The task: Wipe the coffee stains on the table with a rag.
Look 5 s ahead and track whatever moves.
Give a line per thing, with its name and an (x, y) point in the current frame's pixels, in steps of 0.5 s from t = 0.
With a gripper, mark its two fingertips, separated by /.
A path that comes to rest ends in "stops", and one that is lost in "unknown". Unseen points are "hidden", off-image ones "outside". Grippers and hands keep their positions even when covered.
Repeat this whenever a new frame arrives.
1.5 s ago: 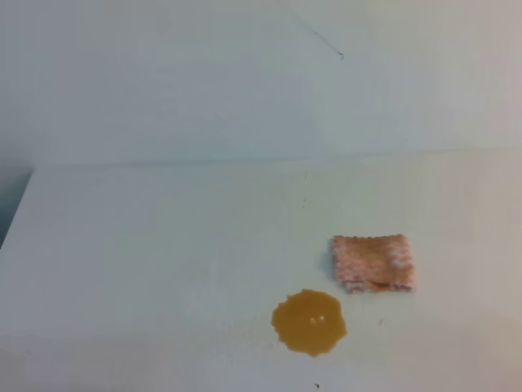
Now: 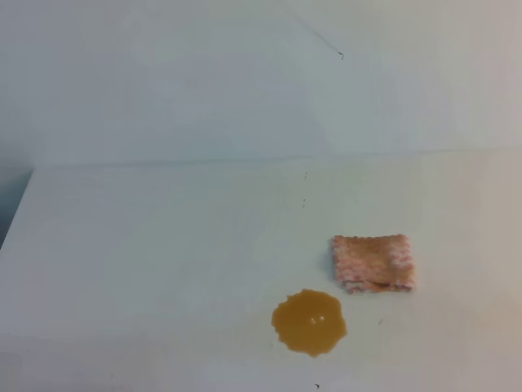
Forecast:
pink and white rag: (374, 264) (374, 264) (374, 264) (374, 264) (374, 264) (368, 265) (342, 272) (327, 287) (367, 289) (281, 352) (255, 368)
robot's right gripper: outside outside outside (463, 268)/(489, 247) (365, 246)/(409, 214) (352, 261)/(384, 241) (352, 259)/(356, 256) (317, 267)/(320, 264) (345, 280)/(348, 278) (260, 330)/(264, 327) (331, 297)/(334, 294)

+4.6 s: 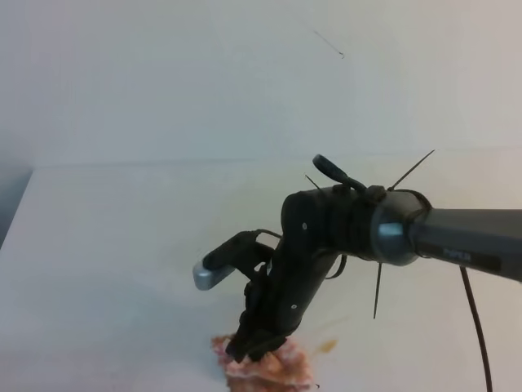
pink and white rag: (264, 364) (253, 369) (242, 373) (250, 339) (323, 202) (339, 263) (330, 275) stops
robot's right gripper: (260, 336)/(263, 333) (354, 289)/(358, 286) (318, 354)/(321, 351) (227, 331)/(229, 327) (317, 187)/(320, 184) (319, 208)/(343, 193) (453, 37)/(466, 29) outside outside outside outside

